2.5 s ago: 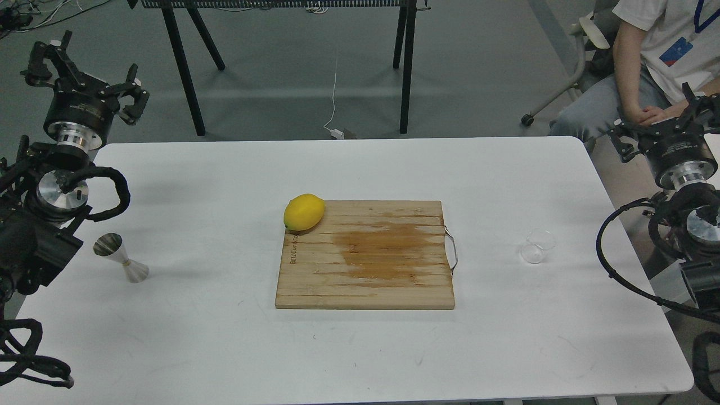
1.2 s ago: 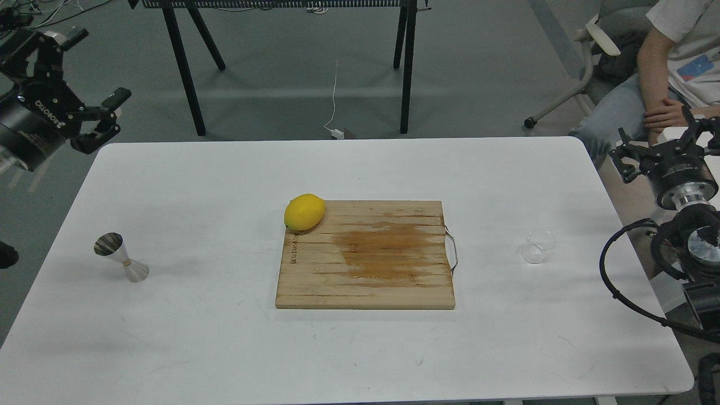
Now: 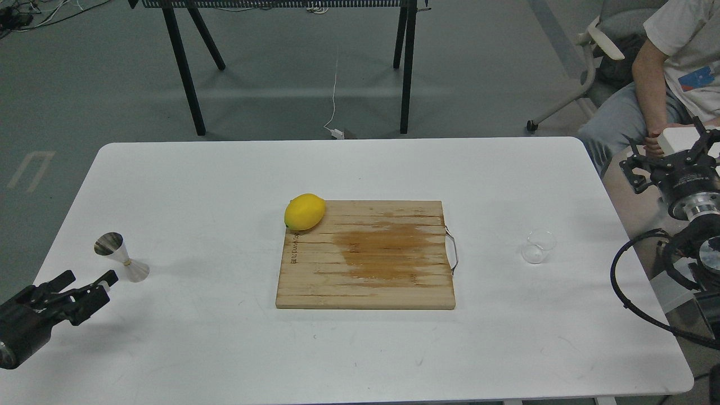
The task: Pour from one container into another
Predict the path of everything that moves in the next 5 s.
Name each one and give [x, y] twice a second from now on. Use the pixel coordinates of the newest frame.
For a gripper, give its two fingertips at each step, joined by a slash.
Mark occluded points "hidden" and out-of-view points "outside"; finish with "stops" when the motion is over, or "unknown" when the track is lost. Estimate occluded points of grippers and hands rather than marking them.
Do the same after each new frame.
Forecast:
steel jigger: [122, 256] [122, 256] [122, 256] [122, 256] [119, 256] [118, 255] [119, 241] [150, 136] [301, 131] [377, 226] [368, 230]
robot's left gripper: [114, 276]/[74, 275] [118, 277]/[78, 276] [141, 269]/[103, 265] [140, 262]/[113, 259] [137, 257]/[119, 255] [133, 260]/[124, 259] [130, 247]/[127, 247] [159, 137]/[156, 136] [324, 143]/[322, 141] [382, 236]/[381, 233] [374, 239]/[372, 235]
robot's right gripper: [695, 120]/[636, 139] [685, 119]/[627, 140] [686, 117]/[628, 139] [682, 115]/[625, 136] [687, 114]/[629, 136] [686, 114]/[629, 136] [694, 113]/[636, 136] outside/[677, 141] outside/[705, 156] outside/[710, 156] outside/[704, 161]

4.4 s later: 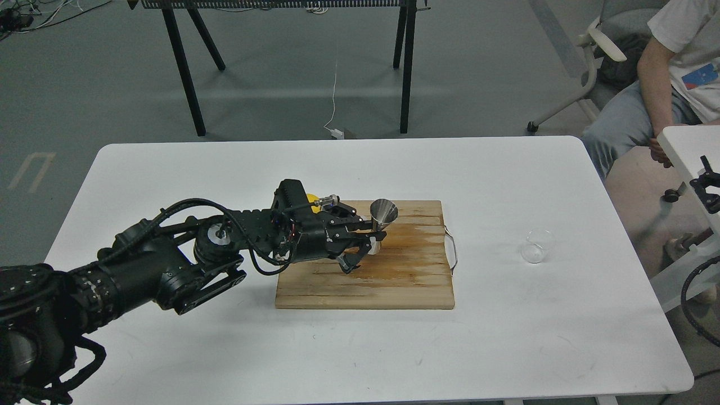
robot's left gripper: [380, 229]/[379, 226] [372, 238]/[370, 235] [379, 241]/[374, 233] [379, 243]/[373, 232] [380, 244]/[375, 234] [380, 250]/[372, 234] [383, 252]/[369, 224] [344, 250]/[331, 220] [281, 79]/[255, 86] [154, 9]/[195, 55] [154, 11]/[207, 51]
robot's right gripper: outside/[709, 156] outside/[705, 161] outside/[703, 160] outside/[702, 161] outside/[702, 162] outside/[702, 161] outside/[702, 161] outside/[703, 162] outside/[716, 153] outside/[676, 184] [652, 240]/[598, 259]

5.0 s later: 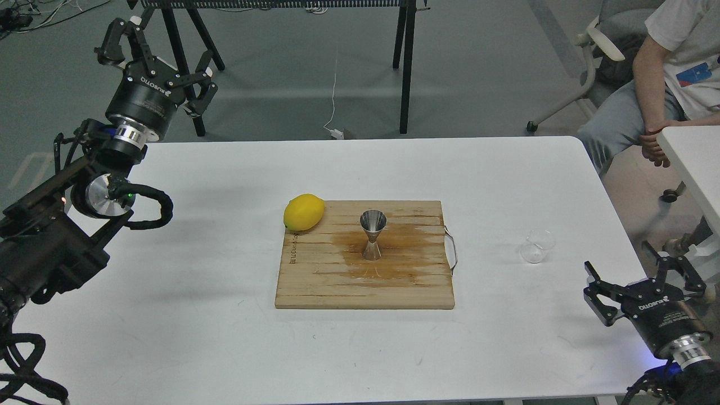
small clear glass cup: [537, 247] [537, 247] [537, 247] [537, 247] [537, 247] [535, 243] [526, 220] [517, 197] [471, 181] [444, 186] [416, 191]
robot's left gripper: [154, 11]/[207, 51] [149, 16]/[202, 56] [150, 19]/[202, 59] [150, 21]/[202, 61] [143, 30]/[194, 69] [140, 33]/[190, 71] [140, 33]/[190, 71] [136, 31]/[187, 69] stops
robot's right gripper: [649, 242]/[596, 260] [582, 254]/[537, 264] [575, 260]/[532, 270] [570, 255]/[526, 263] [565, 252]/[524, 258] [559, 242]/[524, 247] [544, 243]/[527, 246] [527, 202]/[512, 207] [477, 174]/[464, 184] [428, 174]/[417, 187] [418, 180]/[410, 194]

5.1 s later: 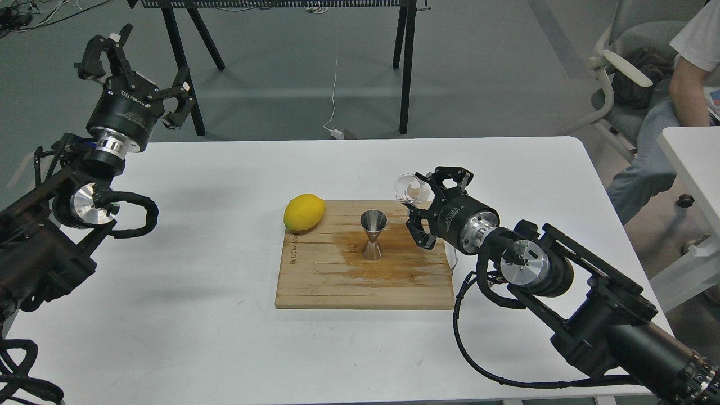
small clear glass cup: [412, 191] [396, 193] [394, 197] [389, 198] [384, 199] [381, 196] [382, 187] [373, 181] [374, 178] [403, 172] [469, 164]
robot's left gripper: [131, 29]/[183, 67] [131, 29]/[183, 67] [129, 29]/[181, 68] [126, 29]/[178, 67] [126, 29]/[177, 68] [126, 35]/[177, 73] [127, 40]/[178, 78] [125, 41]/[175, 79] [122, 43]/[173, 80] [115, 40]/[167, 77] [118, 37]/[171, 74]
robot's right gripper: [412, 177]/[404, 192] [392, 182]/[386, 197] [398, 181]/[394, 196] [389, 178]/[387, 194] [386, 181]/[387, 196] [384, 177]/[386, 191] [384, 167]/[388, 179] [368, 167]/[374, 178] [363, 167]/[372, 175] [401, 155]/[405, 167] [477, 145]/[467, 160]

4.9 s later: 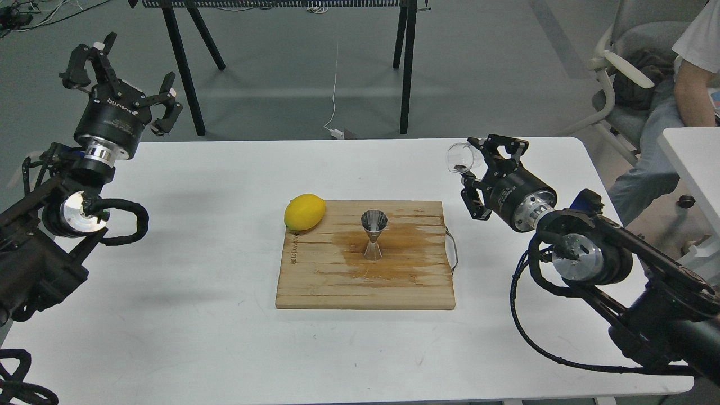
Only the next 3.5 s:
small clear glass cup: [462, 161] [521, 195] [504, 246] [503, 250] [510, 252] stops
robot's left gripper: [115, 37]/[169, 74] [124, 37]/[178, 73] [128, 37]/[181, 74] [130, 39]/[183, 76] [127, 39]/[179, 76] [127, 39]/[179, 76] [125, 39]/[178, 75] [120, 39]/[173, 75]
robot's right gripper: [469, 142]/[461, 158] [526, 187]/[511, 195] [508, 240]/[494, 245] [507, 247]/[490, 251] [519, 249]/[494, 257] [538, 249]/[501, 259] [563, 208]/[520, 228] [591, 94]/[542, 125]

